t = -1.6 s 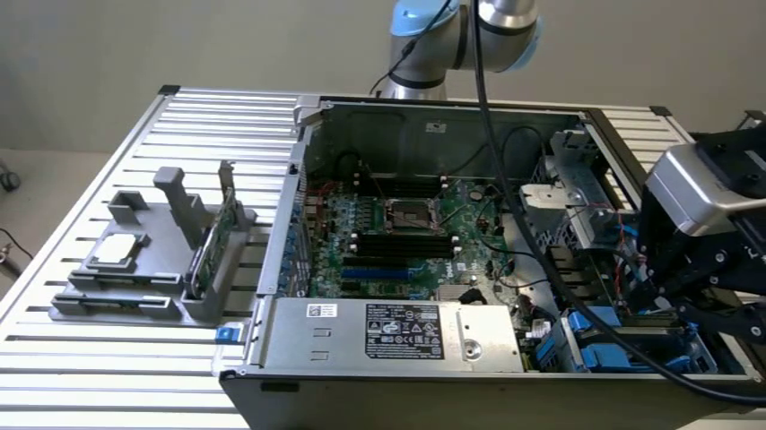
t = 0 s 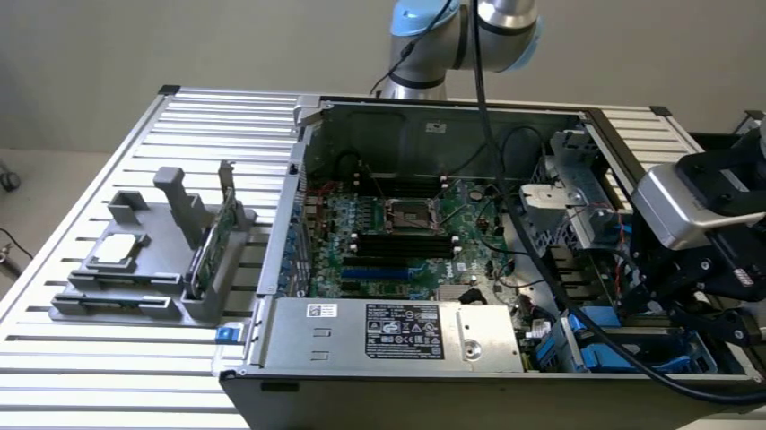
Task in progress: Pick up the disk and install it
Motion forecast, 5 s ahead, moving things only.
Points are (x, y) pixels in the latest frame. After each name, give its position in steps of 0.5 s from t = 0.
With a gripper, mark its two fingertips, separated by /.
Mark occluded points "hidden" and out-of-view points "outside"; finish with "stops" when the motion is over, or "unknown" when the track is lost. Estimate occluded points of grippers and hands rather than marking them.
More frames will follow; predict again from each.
gripper: (632, 310)/(634, 314) (631, 312)/(633, 315) (627, 316)/(629, 319) (624, 319)/(626, 323) (622, 321)/(624, 324) (621, 322)/(623, 325) (630, 313)/(632, 316) (639, 304)/(641, 308) stops

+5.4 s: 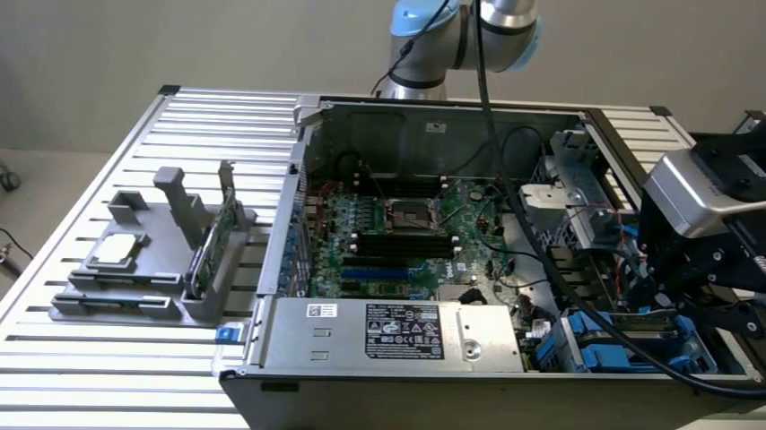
gripper: (639, 304)/(641, 307) (640, 304)/(642, 307) (642, 304)/(643, 308) (643, 304)/(645, 308) (645, 304)/(646, 308) (647, 304)/(648, 308) (649, 304)/(649, 308) (651, 305)/(651, 308) stops

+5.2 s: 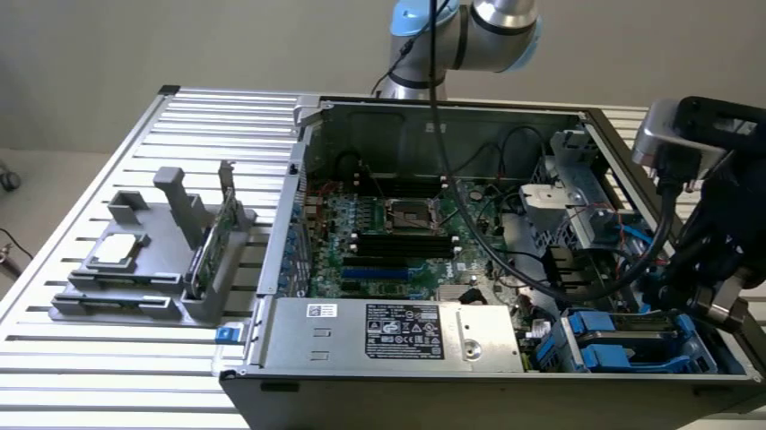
gripper: (656, 305)/(655, 308) (658, 306)/(657, 309) (659, 306)/(658, 309) (661, 307)/(660, 309) (663, 307)/(661, 310) (664, 308)/(662, 310) (666, 309)/(664, 311) (668, 309)/(665, 311) (669, 310)/(666, 312) stops

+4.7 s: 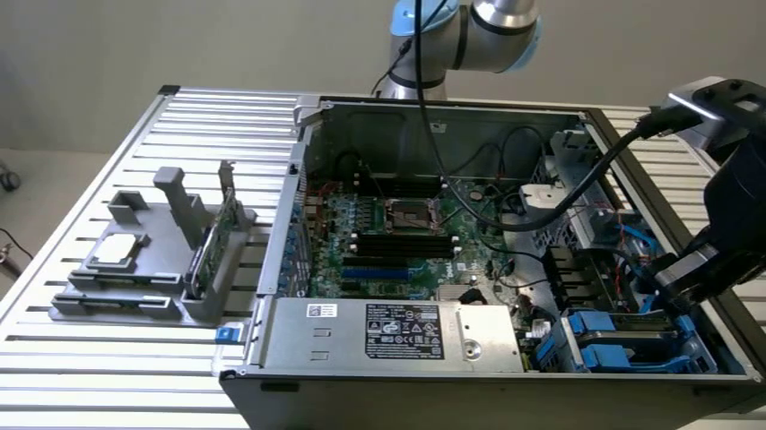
gripper: (672, 312)/(668, 313) (680, 311)/(663, 317) (686, 312)/(660, 318) (688, 314)/(661, 319) (690, 316)/(661, 319) (691, 315)/(662, 317) (696, 311)/(666, 313) (697, 308)/(667, 309) (694, 304)/(663, 304) (687, 300)/(657, 299) (678, 299)/(649, 298)

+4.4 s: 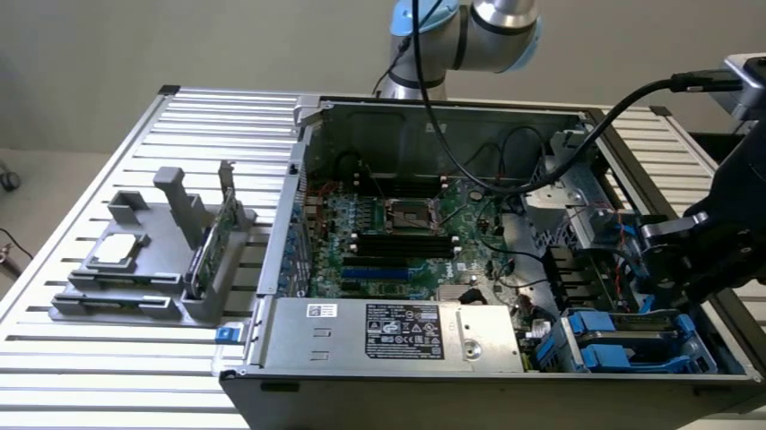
gripper: (689, 300)/(659, 300) (679, 300)/(649, 298) (679, 299)/(649, 296) (680, 297)/(649, 293) (680, 297)/(650, 291) (681, 295)/(650, 289) (682, 294)/(651, 286) (680, 290)/(649, 281) (678, 286)/(648, 278) (679, 283)/(648, 274) (679, 280)/(649, 270)

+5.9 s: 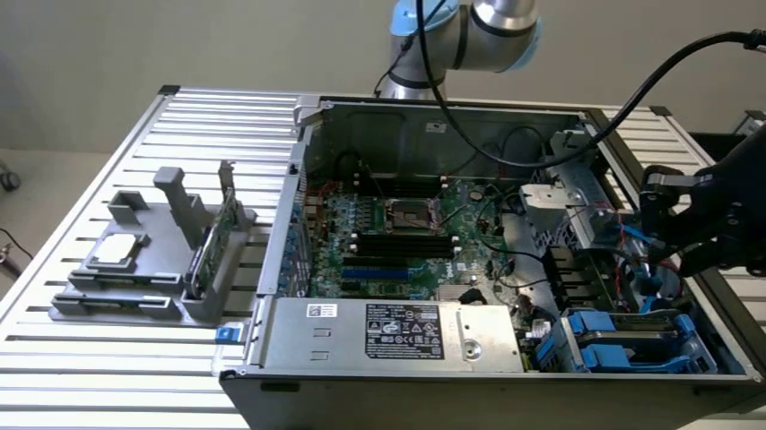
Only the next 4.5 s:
gripper: (683, 272)/(654, 261) (687, 280)/(658, 268) (688, 289)/(659, 277) (689, 298)/(661, 285) (691, 304)/(662, 291) (690, 313)/(662, 299) (691, 320)/(661, 304) (692, 324)/(655, 303) (686, 324)/(655, 306) (682, 324)/(657, 308)

